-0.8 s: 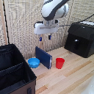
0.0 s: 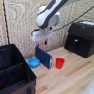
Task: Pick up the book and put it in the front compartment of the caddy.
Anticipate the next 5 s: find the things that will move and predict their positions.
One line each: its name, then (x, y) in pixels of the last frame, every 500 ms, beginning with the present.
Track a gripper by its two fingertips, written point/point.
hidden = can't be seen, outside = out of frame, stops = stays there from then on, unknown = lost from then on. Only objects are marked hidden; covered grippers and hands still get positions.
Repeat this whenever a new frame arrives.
dark blue book: (44, 58) (44, 58) (44, 58) (44, 58) (44, 58) (45, 52) (47, 43) (48, 37) (47, 34) (44, 32) (41, 32)
gripper: (46, 44)/(39, 46) (45, 48)/(39, 50) (46, 52)/(40, 54) (45, 54)/(39, 55) (43, 54)/(41, 55) (45, 49)/(43, 50) (47, 39)/(45, 39) (49, 33)/(47, 33) (49, 31)/(47, 31) (47, 29)/(45, 29) (44, 29)/(42, 28)

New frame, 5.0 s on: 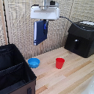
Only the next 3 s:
dark blue book: (41, 32) (36, 32) (31, 34) (24, 40) (16, 50) (10, 60) (9, 69)
gripper: (44, 29)/(42, 28) (41, 28)/(39, 28) (37, 29)/(34, 29) (31, 34)/(28, 33) (23, 42)/(21, 41) (16, 51)/(15, 50) (14, 61)/(13, 61)

